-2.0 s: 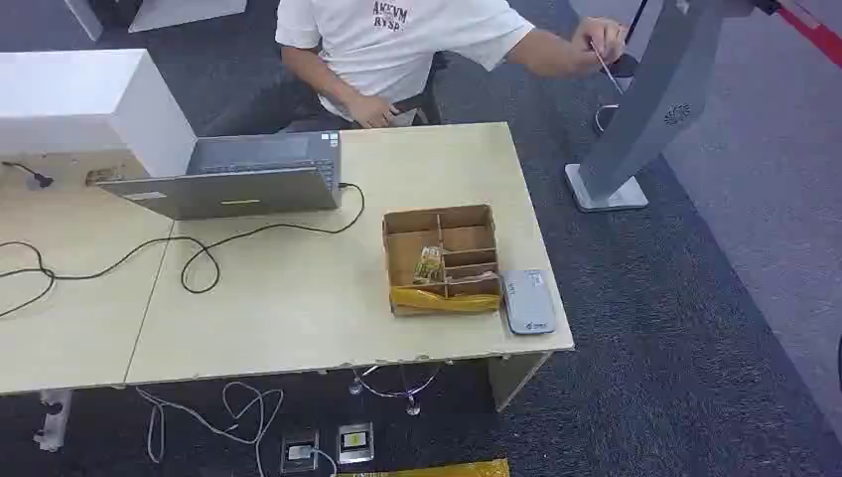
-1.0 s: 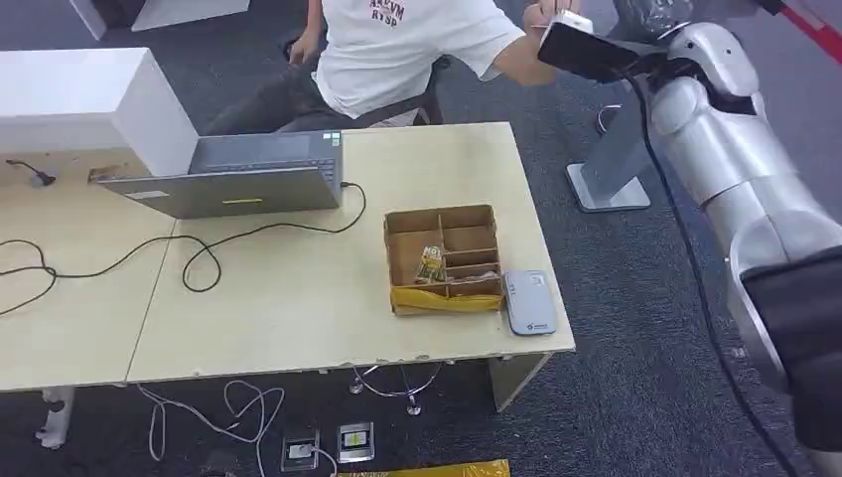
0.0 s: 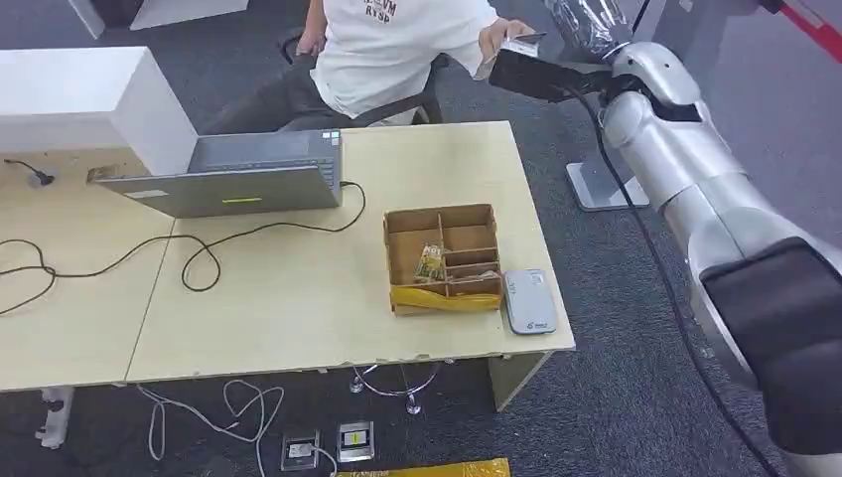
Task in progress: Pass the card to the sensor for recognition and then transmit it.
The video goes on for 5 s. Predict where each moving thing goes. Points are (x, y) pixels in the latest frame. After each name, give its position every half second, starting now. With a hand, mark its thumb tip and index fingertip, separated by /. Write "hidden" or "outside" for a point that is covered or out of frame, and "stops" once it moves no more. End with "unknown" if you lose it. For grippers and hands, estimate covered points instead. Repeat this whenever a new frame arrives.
white card: (529, 40) (531, 51) (532, 62) (576, 133) (603, 190) (586, 229) (568, 252) (564, 262) (559, 273) (552, 278) (561, 251)
smartphone: hidden hidden (305, 29) (280, 27) (273, 22) stops
robot hand: (537, 47)/(533, 3) (536, 53)/(531, 21) (534, 58)/(529, 39) (576, 131)/(576, 115) (603, 191)/(603, 176) (589, 229)/(589, 215) (570, 251)/(570, 236) (567, 261)/(565, 247) (561, 271)/(558, 258) (555, 276)/(552, 263) (564, 248)/(561, 234)
human hand on the left: (311, 50)/(299, 54) (308, 35)/(300, 44) (304, 20)/(301, 35) (272, 14)/(287, 39) (262, 8)/(281, 37) (261, 7)/(278, 37) (262, 9)/(278, 38) (260, 11)/(278, 41) stops
human hand on the right: (507, 44)/(530, 32) (456, 57)/(473, 43) (406, 70)/(415, 54) (361, 66)/(369, 57) (355, 61)/(363, 55) (356, 64)/(363, 57) (360, 74)/(363, 65) (362, 82)/(363, 75) (365, 87)/(365, 81) stops

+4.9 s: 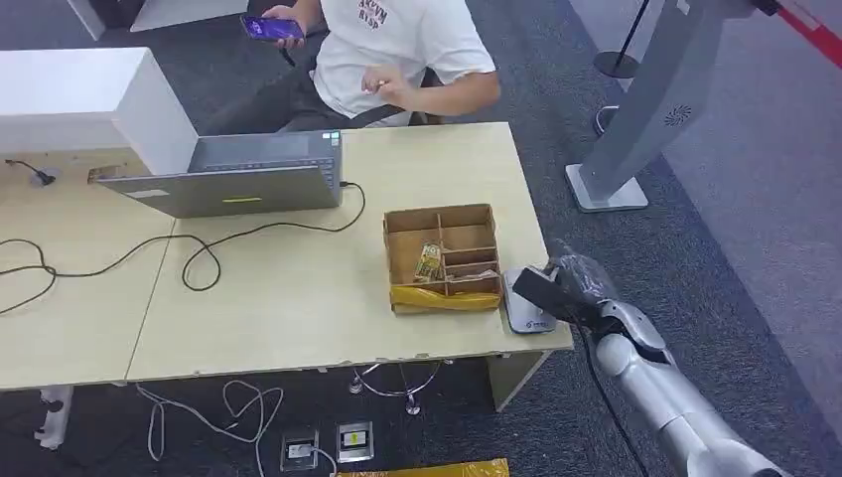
white card: (551, 278) (598, 141) (575, 39) hidden hidden (454, 141) (433, 174) (429, 175) (426, 177) stops
smartphone: (272, 28) (271, 27) (270, 29) (272, 33) (276, 40) (259, 18) (251, 21) (255, 25) (259, 28) (263, 32) hidden
robot hand: (555, 275)/(551, 262) (600, 137)/(599, 121) (578, 41)/(580, 26) (517, 42)/(519, 24) (479, 78)/(479, 57) (455, 90)/(467, 28) (457, 86)/(491, 13) (463, 136)/(493, 62) (469, 187)/(495, 111) (475, 237)/(497, 159) (476, 252)/(484, 183)
human hand on the left: (263, 15)/(279, 45) (262, 15)/(278, 44) (261, 17)/(278, 46) (264, 21)/(282, 50) (268, 25)/(289, 55) (254, 5)/(264, 34) (250, 7)/(259, 37) (250, 6)/(262, 40) (251, 6)/(264, 43) (251, 5)/(267, 46) (308, 25)/(304, 41)
human hand on the right: (367, 88)/(367, 82) (373, 95)/(371, 87) (395, 90)/(404, 103) (443, 86)/(457, 110) (462, 86)/(467, 109) (454, 130)/(451, 148) (428, 167)/(432, 179) (425, 169)/(428, 180) (421, 170)/(425, 181) stops

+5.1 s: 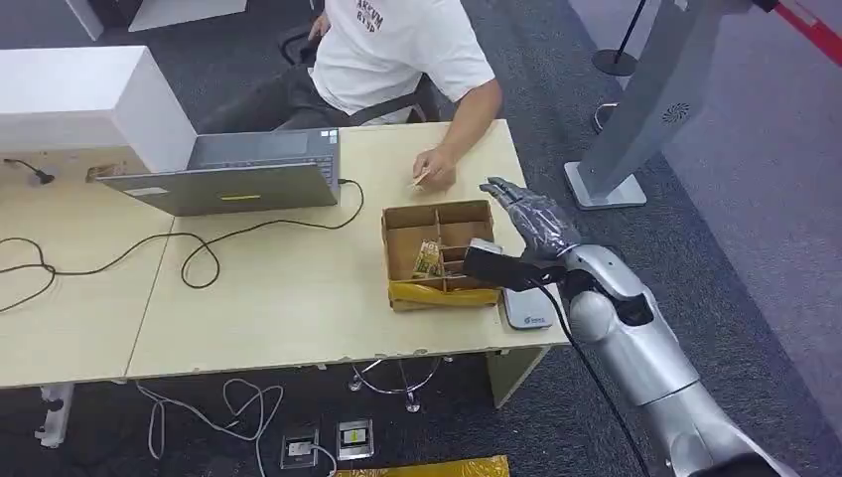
robot hand: (475, 254)/(482, 187) (467, 265)/(471, 196) (467, 280)/(463, 213) (467, 289)/(457, 231) (468, 286)/(459, 228) (471, 286)/(463, 231) (471, 282)/(462, 221) (462, 279)/(452, 219) (454, 282)/(440, 227) (456, 282)/(444, 230) (461, 279)/(451, 227)
human hand on the left: (320, 29)/(311, 38) (314, 51)/(304, 58) (312, 50)/(300, 57) (311, 51)/(297, 59) (286, 37)/(287, 57) (310, 66)/(292, 76) (316, 93)/(306, 102) stops

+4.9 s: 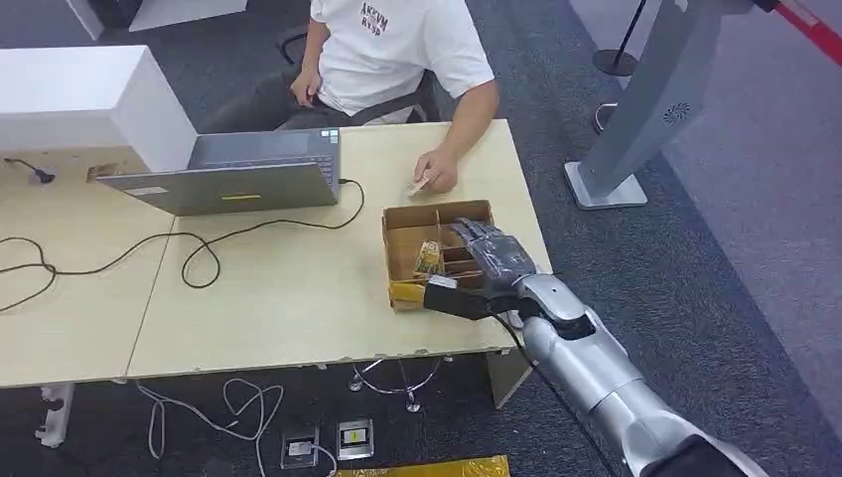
white card: (418, 184) (418, 184) (418, 184) (417, 186) (346, 66) (334, 61) (332, 87) (330, 90) (330, 91) (330, 97) (330, 101)
yellow-green picture card: (471, 277) (471, 277) hidden (459, 268) (460, 237) (518, 75) (503, 58) (488, 71) (486, 94) (449, 150) (426, 183)
robot hand: (460, 279)/(451, 227) (463, 279)/(453, 228) (459, 277)/(450, 257) (458, 271)/(449, 253) (460, 245)/(457, 231) (518, 87)/(528, 57) (503, 67)/(503, 42) (480, 79)/(481, 52) (483, 82)/(492, 43) (550, 59)/(571, 16) (591, 45)/(618, 0)
human hand on the left: (313, 97)/(309, 107) (313, 97)/(309, 107) (313, 97)/(309, 107) (313, 97)/(309, 107) (312, 63)/(308, 76) (330, 57)/(335, 66) (327, 84)/(331, 91) (325, 86)/(329, 94) (325, 87)/(329, 95) (327, 94)/(329, 103) (328, 99)/(329, 108)
human hand on the right: (417, 178)/(422, 187) (417, 178)/(422, 187) (417, 178)/(422, 187) (416, 179)/(421, 187) (355, 66)/(355, 76) (342, 57)/(341, 68) (493, 59)/(505, 60) (481, 75)/(495, 80) (485, 88)/(500, 98) (456, 142)/(460, 161) (438, 174)/(435, 199)

